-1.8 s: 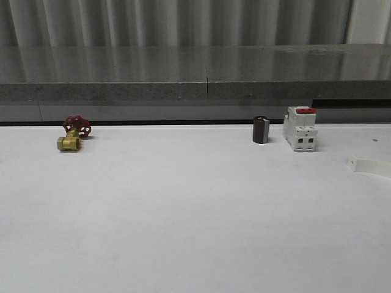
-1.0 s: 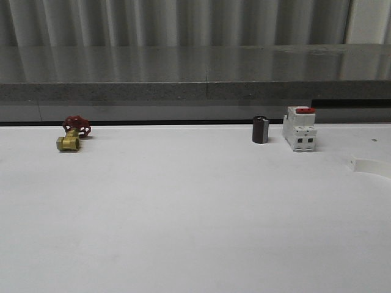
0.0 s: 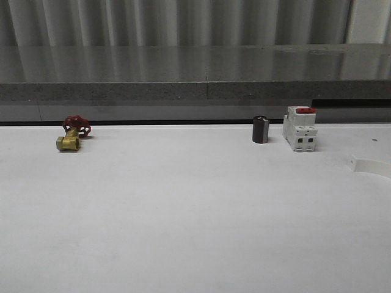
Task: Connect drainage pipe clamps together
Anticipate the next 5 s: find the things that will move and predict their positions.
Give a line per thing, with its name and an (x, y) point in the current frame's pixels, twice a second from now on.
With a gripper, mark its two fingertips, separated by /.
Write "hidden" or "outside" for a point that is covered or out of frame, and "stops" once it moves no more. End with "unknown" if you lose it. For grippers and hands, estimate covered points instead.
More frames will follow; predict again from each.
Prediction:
white half-ring pipe clamp: hidden hidden hidden hidden hidden (42, 125) (143, 152) (148, 166) (151, 178) (153, 184) (153, 184)
robot's left gripper: outside outside outside outside outside (25, 125)/(35, 124) (115, 162)/(125, 161) (129, 178)/(139, 176) (134, 186)/(143, 185) (120, 177)/(165, 173) (105, 96)/(151, 97)

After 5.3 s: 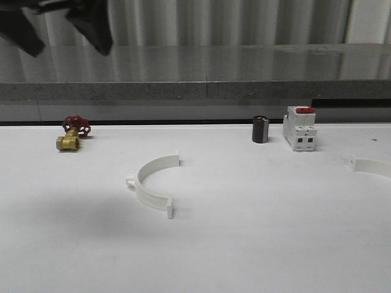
white half-ring pipe clamp: (380, 171) (380, 171) (380, 171) (380, 171) (380, 171) (380, 171) (380, 171) (379, 170) (356, 163) (267, 154) (243, 164)
robot's left gripper: (44, 53)/(96, 52) outside outside stops
robot's right gripper: outside outside outside outside outside outside outside outside outside (279, 157)/(294, 159) (235, 177)/(249, 180)

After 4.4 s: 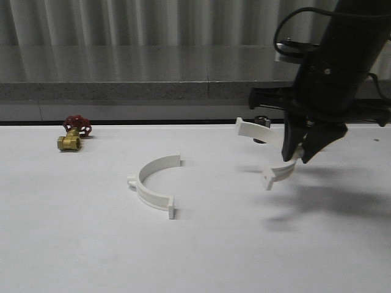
white half-ring pipe clamp: (272, 152) (248, 162) (224, 172) (205, 181) (205, 184) stops
robot's right gripper: (291, 157)/(306, 159) (242, 175)/(257, 177) (227, 179)/(240, 181) (219, 182)/(233, 185) (207, 180)/(237, 185) (256, 109)/(290, 111) outside outside outside outside outside

